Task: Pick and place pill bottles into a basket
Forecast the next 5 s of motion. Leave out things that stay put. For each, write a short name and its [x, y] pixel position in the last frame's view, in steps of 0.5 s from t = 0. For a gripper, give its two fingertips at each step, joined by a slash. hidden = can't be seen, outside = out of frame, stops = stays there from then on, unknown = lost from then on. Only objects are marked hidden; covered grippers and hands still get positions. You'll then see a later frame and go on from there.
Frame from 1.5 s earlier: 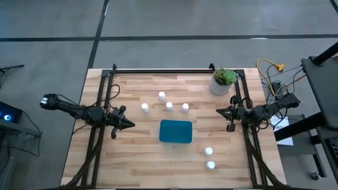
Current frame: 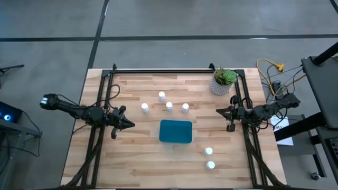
robot's left gripper: [135, 127]/[135, 127] [135, 127]/[135, 127] [135, 127]/[135, 127] [135, 126]/[135, 126] [136, 122]/[136, 122] [136, 113]/[136, 113] [131, 106]/[131, 106] [113, 90]/[113, 90] [123, 85]/[123, 85] [136, 97]/[136, 97] [154, 117]/[154, 117]
robot's right gripper: [216, 110]/[216, 110] [216, 110]/[216, 110] [216, 110]/[216, 110] [216, 110]/[216, 110] [216, 110]/[216, 110] [216, 109]/[216, 109] [227, 105]/[227, 105] [268, 91]/[268, 91] [237, 76]/[237, 76] [213, 77]/[213, 77] [202, 78]/[202, 78]

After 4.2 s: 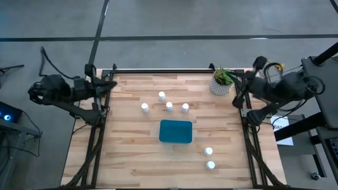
robot's left gripper: [127, 89]/[127, 89] [146, 110]/[146, 110] [154, 110]/[154, 110] [148, 105]/[148, 105] stops
robot's right gripper: [224, 73]/[224, 73] [207, 74]/[207, 74] [199, 77]/[199, 77] [195, 88]/[195, 88] [194, 93]/[194, 93] [196, 99]/[196, 99] [194, 102]/[196, 98] [191, 108]/[192, 104] [188, 108]/[189, 102] stops

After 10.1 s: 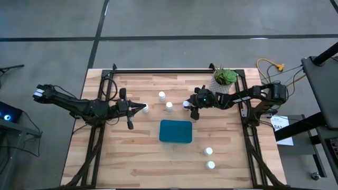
white pill bottle: [186, 106] [184, 103] [183, 104] [183, 113] [183, 121] [184, 124] [185, 127] stops
robot's right gripper: [184, 106]/[185, 102] [182, 104]/[183, 99] [183, 104]/[183, 99] [183, 113]/[183, 108] [184, 123]/[184, 118] [183, 126]/[183, 121] [185, 128]/[185, 123] stops

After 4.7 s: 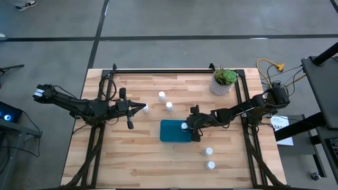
robot's right gripper: [183, 129]/[183, 124] [184, 129]/[184, 124] [184, 130]/[184, 124] [184, 130]/[184, 123] [184, 129]/[184, 122] [189, 136]/[188, 128] [196, 143]/[194, 135] [201, 150]/[199, 142] [207, 151]/[205, 143] [210, 155]/[207, 147] [210, 156]/[207, 148]

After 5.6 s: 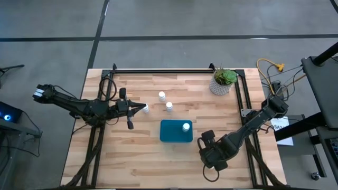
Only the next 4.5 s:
robot's right gripper: [210, 155]/[207, 148] [209, 155]/[206, 148] [210, 155]/[207, 147] [210, 155]/[207, 147] [210, 155]/[207, 148] [209, 156]/[206, 149] [208, 155]/[206, 149] [206, 153]/[204, 147] [199, 149]/[197, 143] [194, 142]/[192, 137]

